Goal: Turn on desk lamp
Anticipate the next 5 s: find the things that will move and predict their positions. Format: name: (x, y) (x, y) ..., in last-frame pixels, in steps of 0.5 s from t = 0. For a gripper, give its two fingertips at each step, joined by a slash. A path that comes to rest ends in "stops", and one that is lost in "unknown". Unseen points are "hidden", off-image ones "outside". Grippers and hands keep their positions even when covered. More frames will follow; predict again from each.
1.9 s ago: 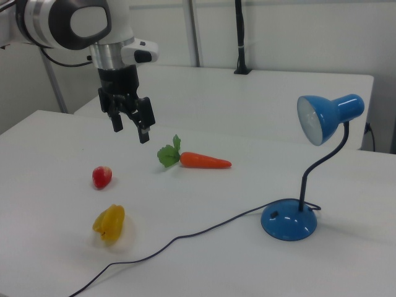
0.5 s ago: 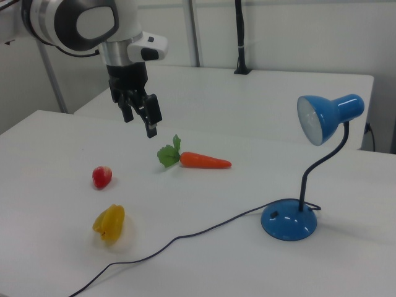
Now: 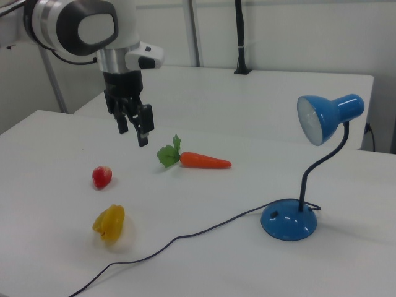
black robot gripper: (124, 132)/(144, 145) (154, 142)/(158, 148) (217, 156)/(220, 159) (244, 175)/(247, 178) (267, 195)/(270, 198) (278, 204)/(281, 207) (281, 206)/(284, 209) (280, 207)/(283, 210) (278, 209)/(280, 212) (275, 210)/(278, 214) (275, 212)/(277, 215)

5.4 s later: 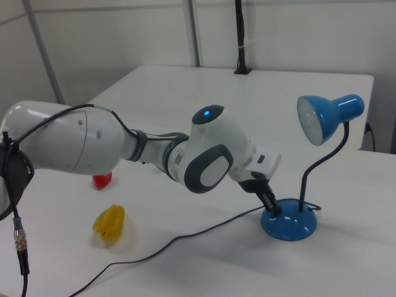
black robot gripper: (275, 212)/(277, 215) (275, 212)/(277, 215) (275, 212)/(277, 215) (275, 212)/(277, 216) (275, 213)/(278, 216) (276, 214)/(278, 217) (275, 211)/(277, 214) (271, 201)/(274, 204) (205, 179)/(208, 182) (139, 157)/(142, 160) (126, 148)/(147, 158)

